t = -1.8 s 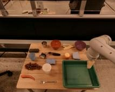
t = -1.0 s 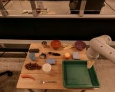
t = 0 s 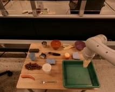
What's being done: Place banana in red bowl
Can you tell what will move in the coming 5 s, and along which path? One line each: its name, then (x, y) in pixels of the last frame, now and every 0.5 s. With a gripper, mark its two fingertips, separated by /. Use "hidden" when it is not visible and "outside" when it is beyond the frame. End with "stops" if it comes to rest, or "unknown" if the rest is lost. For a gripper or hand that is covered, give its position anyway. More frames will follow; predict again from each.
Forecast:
robot's right gripper: (84, 66)/(81, 53) (82, 65)/(78, 52) (76, 64)/(72, 52) (71, 63)/(65, 51) (65, 62)/(59, 50) (59, 61)/(53, 49) (53, 60)/(47, 49) (50, 59)/(44, 48) (51, 54)/(46, 43) (56, 49)/(51, 39) (61, 46)/(57, 36)

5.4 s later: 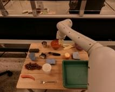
yellow banana: (68, 47) (68, 47) (68, 47) (68, 47) (68, 47) (68, 47) (68, 47) (68, 47) (68, 47) (68, 47) (67, 44)
robot's right gripper: (59, 44)/(57, 38) (58, 46)/(54, 36) (66, 47)/(62, 37) (67, 47)/(63, 38) (66, 47)/(62, 38) (69, 49)/(66, 40) (68, 49)/(65, 41) (68, 50)/(65, 42) (68, 50)/(65, 43) (67, 48)/(66, 45) (67, 44)/(67, 43)

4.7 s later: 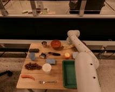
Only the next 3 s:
yellow banana: (68, 47) (67, 42) (63, 39) (55, 38) (54, 38) (53, 39) (53, 40)
robot's right gripper: (67, 46)/(66, 45) (66, 42)/(66, 41) (60, 37)/(60, 37) (54, 37)/(54, 36) (53, 38)/(53, 37) (53, 40)/(51, 37) (55, 43)/(49, 35)

